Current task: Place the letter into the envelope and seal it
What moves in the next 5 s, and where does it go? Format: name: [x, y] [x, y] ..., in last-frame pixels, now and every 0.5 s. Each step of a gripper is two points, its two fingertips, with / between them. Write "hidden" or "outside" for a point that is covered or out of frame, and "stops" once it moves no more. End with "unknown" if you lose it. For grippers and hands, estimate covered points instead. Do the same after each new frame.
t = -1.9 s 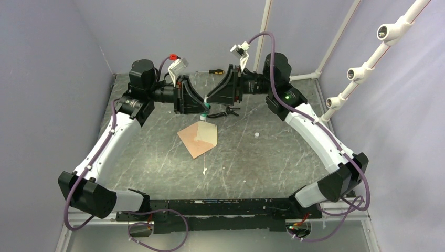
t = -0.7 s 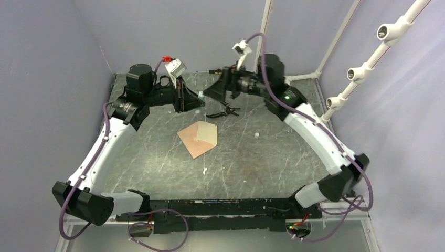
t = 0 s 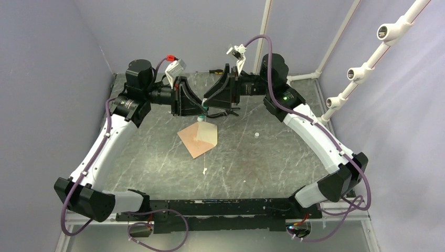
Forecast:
green and white glue stick: [204, 109] [200, 100] [198, 100] [202, 108] [202, 107] [201, 106] hidden hidden [202, 106] [201, 101] [199, 97]
robot's left gripper: [208, 110]/[208, 111] [203, 97]/[205, 98] [198, 98]/[199, 99] [207, 108]/[207, 110] [207, 109]/[207, 111] [200, 98]/[202, 99] [201, 100]/[202, 101] [206, 103]/[206, 105] [207, 104]/[207, 106] [205, 99]/[206, 101] [201, 94]/[202, 96]
robot's right gripper: [203, 103]/[204, 96] [198, 87]/[199, 86] [194, 87]/[209, 87] [203, 97]/[207, 88] [202, 101]/[203, 98] [196, 87]/[199, 86] [196, 89]/[209, 86] [207, 91]/[212, 87] [202, 95]/[205, 92] [200, 89]/[201, 89] [195, 88]/[206, 86]

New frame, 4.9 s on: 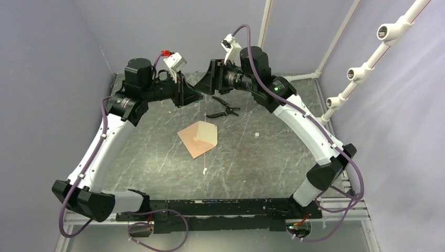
green and white glue stick: [199, 96] [200, 98] [203, 95] [206, 90] [206, 90] [204, 94] [203, 100] [202, 101] [202, 102] [204, 116] hidden
robot's left gripper: [201, 94]/[202, 95] [202, 98]/[203, 99] [199, 94]/[206, 102] [204, 94]/[209, 99] [207, 98]/[208, 99] [206, 98]/[206, 100] [205, 103]/[206, 105] [204, 104]/[205, 106] [202, 99]/[206, 107] [187, 109]/[193, 113] [178, 123]/[179, 122]
robot's right gripper: [195, 86]/[205, 85] [197, 91]/[199, 90] [209, 84]/[211, 85] [207, 82]/[209, 82] [207, 81]/[209, 82] [203, 88]/[207, 89] [200, 95]/[202, 96] [200, 97]/[203, 97] [200, 98]/[202, 98] [209, 106]/[212, 105] [199, 131]/[203, 128]

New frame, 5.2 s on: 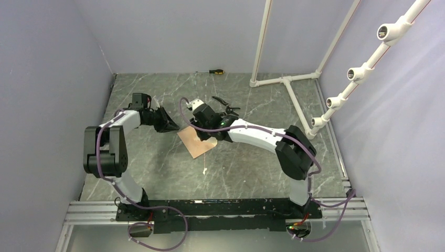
robot's left gripper: [178, 128]/[179, 128] [183, 125]/[183, 125] [188, 133]/[188, 133] stops

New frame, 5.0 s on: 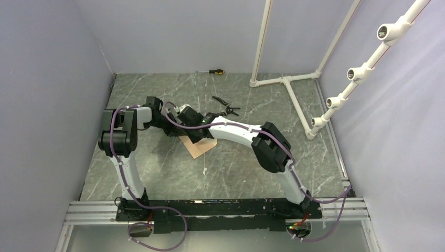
green and white glue stick: hidden [202, 127] [221, 129] [232, 125] [233, 122] [232, 117] hidden hidden hidden hidden hidden
robot's left gripper: [187, 134]/[187, 134] [185, 134]/[188, 131] [183, 126]/[191, 118] [183, 129]/[192, 120] [184, 132]/[192, 123] [185, 130]/[191, 123] [184, 132]/[187, 129] [184, 135]/[185, 134] stops
robot's right gripper: [193, 139]/[196, 137] [200, 125]/[204, 124] [219, 128]/[222, 129] [229, 123]/[231, 125] [230, 122]/[233, 125] [232, 119]/[237, 125] [220, 130]/[222, 131] [217, 130]/[218, 131] [209, 136]/[210, 137] [204, 138]/[205, 137] [204, 139]/[205, 139]

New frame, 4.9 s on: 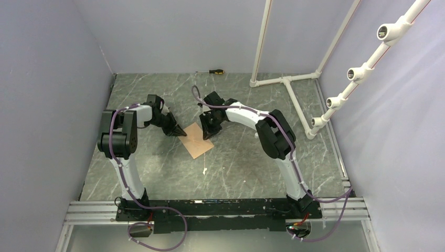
robot's left gripper: [186, 135]/[186, 135] [190, 123]/[190, 123] [197, 122]/[197, 122] [196, 131]/[196, 131] [195, 133]/[195, 133] stops
robot's right gripper: [204, 139]/[205, 139] [203, 141]/[206, 139] [203, 141]/[207, 138] [204, 139]/[208, 135] [197, 135]/[201, 132] [195, 137]/[197, 135] [197, 141]/[199, 138] [195, 139]/[197, 137] [197, 141]/[199, 139] [196, 139]/[199, 136] [201, 138]/[203, 137]

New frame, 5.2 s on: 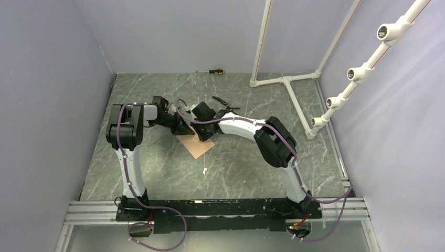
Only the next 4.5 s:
robot's right gripper: [200, 140]/[202, 139] [199, 143]/[202, 140] [199, 144]/[202, 141] [197, 131]/[199, 130] [197, 138]/[199, 136] [197, 139]/[200, 136] [196, 139]/[199, 137] [200, 137]/[201, 136] [198, 144]/[200, 142] [197, 144]/[200, 142]

